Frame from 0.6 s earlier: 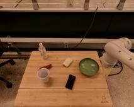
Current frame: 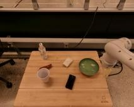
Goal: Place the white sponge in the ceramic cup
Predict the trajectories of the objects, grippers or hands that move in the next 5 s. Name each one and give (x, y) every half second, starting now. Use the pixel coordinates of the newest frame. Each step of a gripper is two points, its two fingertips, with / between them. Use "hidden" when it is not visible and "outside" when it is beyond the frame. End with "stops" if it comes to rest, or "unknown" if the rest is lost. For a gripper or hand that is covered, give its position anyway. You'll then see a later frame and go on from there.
robot's right gripper: (104, 77)/(100, 62) (104, 77)/(100, 62) (104, 77)/(100, 62) (102, 73)/(97, 59) (97, 69)/(92, 56) (94, 68)/(88, 55) (90, 66)/(83, 54) (87, 66)/(79, 54) (84, 65)/(75, 54) (82, 64)/(73, 54) (81, 64)/(71, 54)

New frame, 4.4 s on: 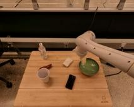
robot's right gripper: (82, 64)/(73, 54) (81, 64)/(71, 54) (80, 63)/(70, 54) (78, 62)/(68, 54) (77, 62)/(67, 54) (76, 61)/(66, 54) (76, 61)/(65, 54) (75, 61)/(64, 55) (74, 62)/(64, 56) (74, 62)/(63, 57) (74, 63)/(63, 57)

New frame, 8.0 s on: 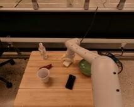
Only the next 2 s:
robot's right gripper: (73, 65)/(62, 61) (72, 62)/(60, 60) (73, 63)/(61, 62) (73, 64)/(63, 62) (70, 62)/(67, 62)

